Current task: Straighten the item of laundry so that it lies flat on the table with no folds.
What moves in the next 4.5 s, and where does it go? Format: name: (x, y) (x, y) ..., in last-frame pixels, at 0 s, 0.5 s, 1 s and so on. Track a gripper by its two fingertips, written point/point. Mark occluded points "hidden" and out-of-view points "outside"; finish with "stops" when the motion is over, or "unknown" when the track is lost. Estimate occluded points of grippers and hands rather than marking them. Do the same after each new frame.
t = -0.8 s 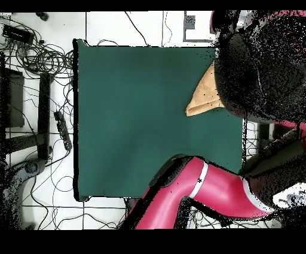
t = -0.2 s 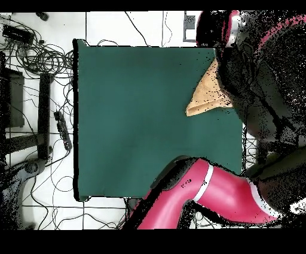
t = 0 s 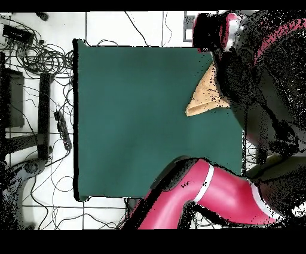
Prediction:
gripper: (240, 14)/(240, 14) (239, 15)/(239, 15) (249, 4)/(249, 4) outside outside outside outside outside outside outside

